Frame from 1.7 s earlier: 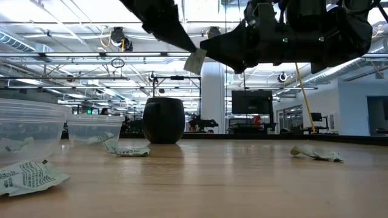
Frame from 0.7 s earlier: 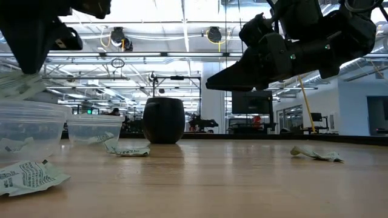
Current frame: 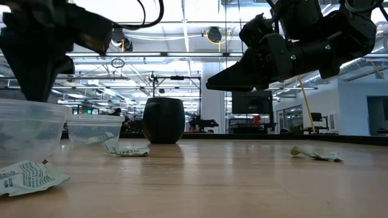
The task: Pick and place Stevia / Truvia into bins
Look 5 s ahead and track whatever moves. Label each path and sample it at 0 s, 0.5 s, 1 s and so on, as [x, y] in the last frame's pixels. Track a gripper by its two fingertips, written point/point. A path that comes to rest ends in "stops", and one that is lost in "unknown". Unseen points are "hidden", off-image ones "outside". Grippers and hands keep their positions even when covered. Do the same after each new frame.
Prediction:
pale green sweetener packet: [25, 126] [14, 139] [12, 141] stops
small white sweetener packet: hidden hidden hidden hidden hidden hidden hidden hidden [236, 59] [221, 71] [213, 72]
robot's left gripper: [38, 109]/[36, 108] [15, 105]/[11, 100] [63, 49]/[58, 38] [149, 55]/[148, 53] [166, 56]/[166, 56] [172, 56]/[171, 55] [172, 56]/[171, 55] [173, 55]/[172, 55] [185, 54]/[186, 52] [209, 46]/[212, 43] [215, 68]/[217, 66]
robot's right gripper: [212, 82]/[210, 86] [223, 98]/[218, 102] [260, 60]/[249, 68] [382, 76]/[362, 92] outside outside outside outside [259, 68]/[259, 68] [228, 76]/[228, 76] [221, 64]/[221, 64]

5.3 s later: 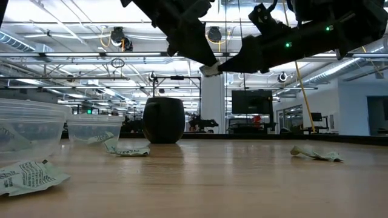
small white sweetener packet: [210, 70] [212, 72] [209, 65] [209, 65] [192, 79] [107, 88] [93, 111] [98, 123] [102, 133] [100, 137] [101, 137]
robot's left gripper: [213, 63]/[216, 61] [209, 66]/[212, 64] [209, 66]/[211, 64] [210, 65]/[210, 65] [192, 80]/[192, 80] [107, 90]/[107, 90] [88, 111]/[88, 111] [103, 120]/[103, 121] [104, 119]/[106, 122] [121, 104]/[122, 103] [137, 80]/[138, 75]
robot's right gripper: [222, 69]/[222, 69] [223, 71]/[223, 71] [219, 61]/[219, 61] [219, 62]/[219, 62] [221, 75]/[223, 75] [225, 88]/[229, 88] [225, 88]/[229, 88] [226, 90]/[229, 90] [226, 89]/[225, 91] [239, 70]/[232, 77] [246, 90]/[240, 97]

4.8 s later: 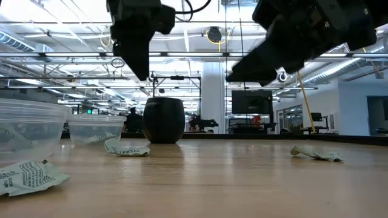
crumpled green sweetener packet: [127, 149] [127, 149] [127, 149] [127, 149] [125, 151] [125, 151] [119, 137] [112, 120] [113, 94] [109, 123] [107, 133]
clear plastic bin: [96, 130] [96, 130] [96, 130] [96, 130] [90, 130] [90, 130] [97, 130] [106, 131] stops
robot's left gripper: [142, 81]/[144, 78] [121, 93]/[124, 86] [118, 124]/[122, 119] [113, 134]/[118, 128] [103, 151]/[109, 146] [104, 154]/[110, 148] [103, 151]/[103, 150] [106, 118]/[106, 118] [106, 91]/[106, 91] [102, 115]/[102, 115] [113, 113]/[114, 114]
robot's right gripper: [236, 70]/[230, 79] [247, 91]/[241, 98] [247, 92]/[240, 97] [247, 92]/[240, 97] [245, 89]/[238, 94] [241, 91]/[235, 95] [241, 91]/[235, 95] [242, 91]/[235, 95] [242, 92]/[235, 95] [242, 93]/[236, 96] [258, 111]/[248, 111]

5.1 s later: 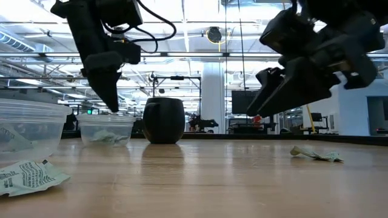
crumpled green sweetener packet: [316, 154] [316, 154] [316, 154] [313, 154] [297, 149] [275, 134] [256, 104] [238, 71] [223, 46] [223, 55] [223, 52]
robot's left gripper: [116, 112]/[117, 112] [140, 90]/[141, 88] [158, 79]/[159, 77] [159, 78]/[160, 77] [159, 79]/[160, 77] [161, 77]/[162, 75] [178, 63]/[180, 59] [196, 41]/[198, 35] [212, 47]/[215, 40] stops
robot's right gripper: [262, 111]/[252, 111] [330, 134]/[309, 134] [312, 134]/[299, 135] [311, 148]/[298, 150] [307, 164]/[299, 164] [281, 145]/[281, 145] [229, 84]/[229, 85] [219, 48]/[219, 48] [219, 42]/[219, 42] [220, 56]/[220, 56] [220, 53]/[220, 53]

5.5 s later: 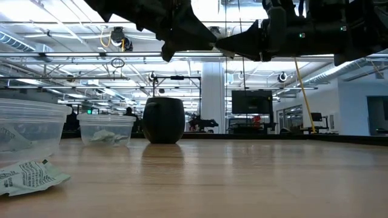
crumpled green sweetener packet: [223, 46] [223, 43] [223, 44] [212, 60] [187, 85] [130, 102] [74, 118] [39, 129] [38, 131] stops
robot's left gripper: [214, 46]/[216, 39] [216, 40]/[218, 34] [217, 38]/[217, 37] [216, 39]/[217, 38] [174, 86]/[174, 86] [75, 42]/[75, 42] [30, 90]/[29, 89] [66, 86]/[64, 82] [114, 22]/[107, 12] [99, 78]/[88, 67] [72, 123]/[54, 111]
robot's right gripper: [219, 46]/[219, 46] [219, 39]/[219, 39] [218, 42]/[218, 42] [219, 52]/[219, 54] [231, 97]/[231, 100] [231, 96]/[231, 99] [231, 95]/[231, 98] [230, 95]/[231, 98] [234, 66]/[228, 74] stops

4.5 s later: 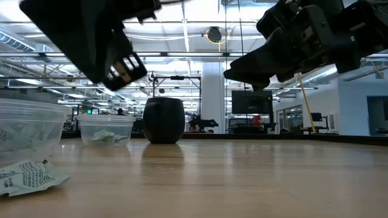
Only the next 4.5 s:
printed green sweetener packet: [29, 178] [29, 178] [21, 179] [15, 179] [10, 178] [49, 171] [115, 162] [134, 159] [135, 156] [145, 133]
robot's left gripper: [99, 78]/[88, 67] [72, 123]/[54, 111] [59, 175]/[41, 170] [32, 167]/[8, 162] [16, 145]/outside [62, 163]/[44, 162] [135, 153]/[116, 154] [154, 149]/[140, 151] [144, 153]/[130, 156] [144, 149]/[143, 150]

